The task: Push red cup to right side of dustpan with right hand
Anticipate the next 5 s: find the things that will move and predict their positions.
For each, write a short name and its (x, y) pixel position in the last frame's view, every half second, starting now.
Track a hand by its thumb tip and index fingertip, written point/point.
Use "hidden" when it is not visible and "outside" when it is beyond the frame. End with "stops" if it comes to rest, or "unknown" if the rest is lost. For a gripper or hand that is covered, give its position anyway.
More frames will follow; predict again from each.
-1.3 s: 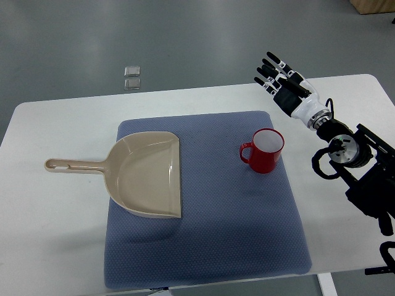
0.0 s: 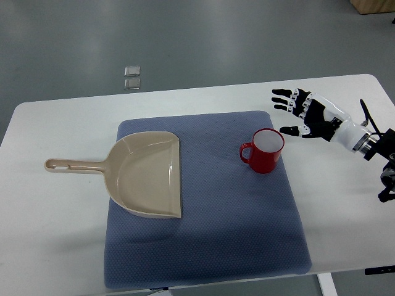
red cup: (264, 151) (264, 151) (264, 151) (264, 151) (262, 152) (254, 155) (236, 160) (219, 167) (203, 174) (196, 179) (195, 179)
right robot hand: (280, 130)/(273, 91) (276, 144)/(270, 108) (272, 152)/(266, 117) (266, 159)/(261, 124) (259, 161)/(254, 126) (245, 166)/(242, 131) (226, 169)/(223, 133) (209, 176)/(206, 139) (193, 184)/(189, 146) (187, 186)/(182, 147) (186, 173)/(183, 134)

